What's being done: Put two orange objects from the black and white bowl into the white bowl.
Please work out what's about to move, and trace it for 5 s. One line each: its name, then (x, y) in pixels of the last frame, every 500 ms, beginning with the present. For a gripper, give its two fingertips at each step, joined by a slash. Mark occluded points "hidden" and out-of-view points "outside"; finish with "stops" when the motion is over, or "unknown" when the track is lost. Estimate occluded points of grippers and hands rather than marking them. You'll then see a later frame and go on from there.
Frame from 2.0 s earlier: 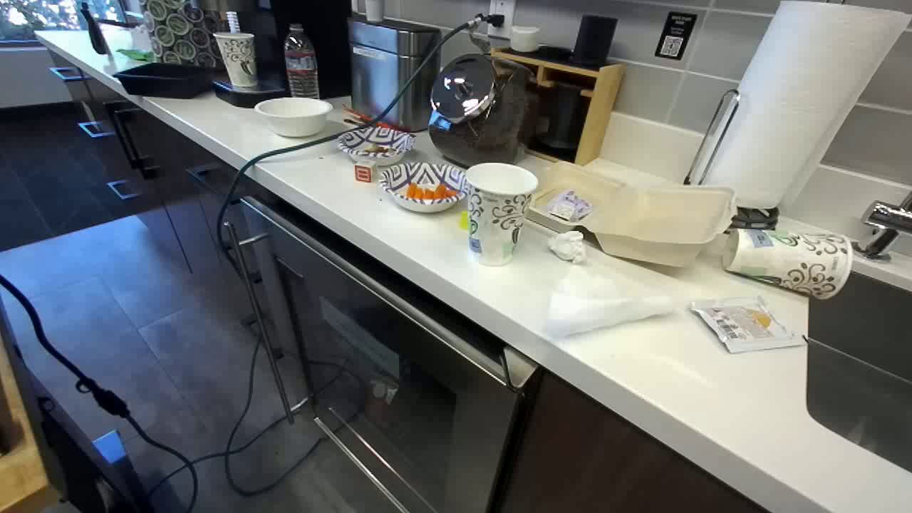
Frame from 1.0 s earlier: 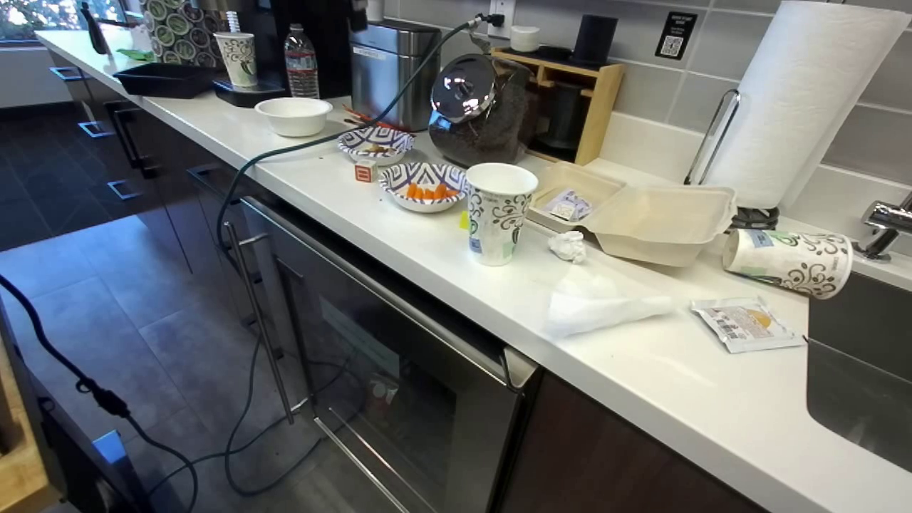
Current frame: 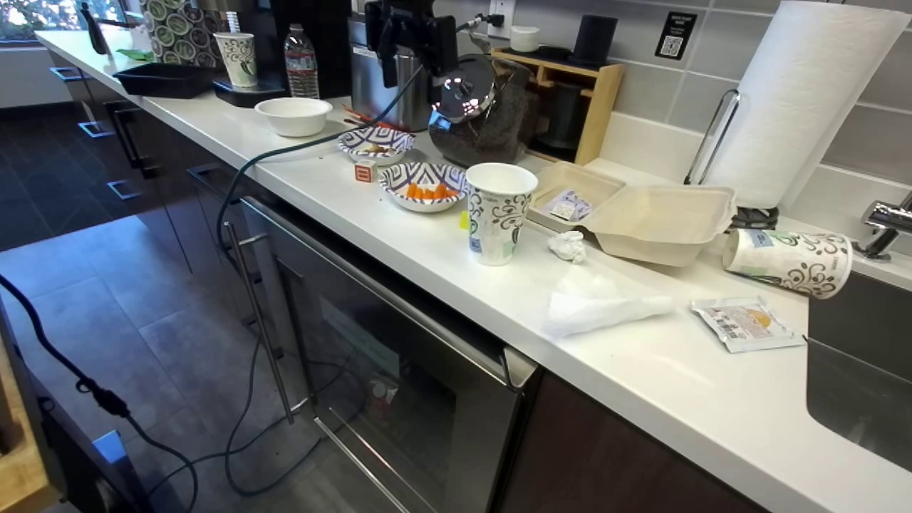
orange carrot piece: (432, 194) (432, 194) (432, 194) (432, 194) (432, 194) (435, 195) (435, 193) (419, 173) (373, 139) (326, 114) (298, 103)
black robot gripper: (390, 86)/(437, 80) (403, 115)/(450, 113) (405, 148)/(451, 152) (414, 173)/(451, 179) (429, 185)/(451, 188) (436, 190)/(448, 192) (435, 189)/(445, 190) (419, 169)/(429, 170) (372, 135)/(382, 136) (322, 110)/(332, 110) (294, 100)/(304, 98)

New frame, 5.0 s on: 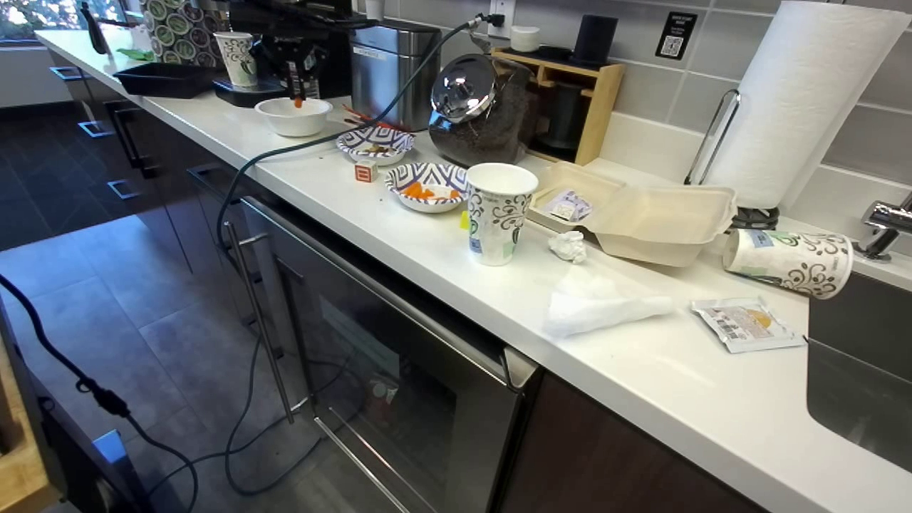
black robot gripper: (294, 100)/(304, 98) (280, 94)/(290, 93) (288, 101)/(299, 100) (289, 106)/(315, 104) (311, 99)/(347, 97) (358, 114)/(403, 115) (402, 142)/(447, 145) (414, 169)/(446, 170) (425, 185)/(449, 185) (431, 194)/(447, 194) (435, 199)/(442, 199)

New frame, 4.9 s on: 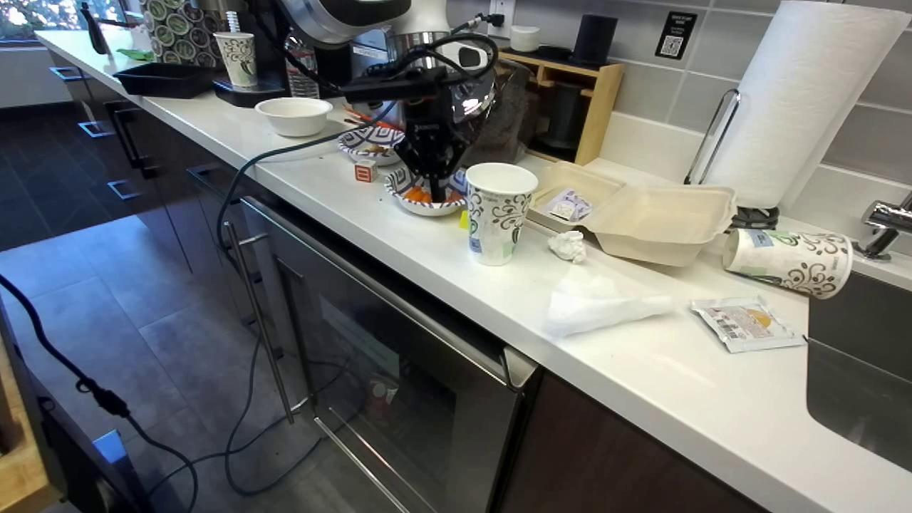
orange carrot piece: (420, 197) (420, 197) (420, 197) (420, 196) (418, 193) (420, 192) (425, 177) (406, 154) (352, 118) (302, 95) (288, 99)
black robot gripper: (435, 201)/(442, 201) (434, 188)/(443, 188) (426, 190)/(455, 192) (414, 190)/(455, 196) (409, 190)/(437, 199) (418, 188)/(429, 198) (424, 173)/(436, 179) (405, 150)/(417, 155) (349, 113)/(361, 118) (298, 92)/(309, 95) (276, 89)/(292, 92)

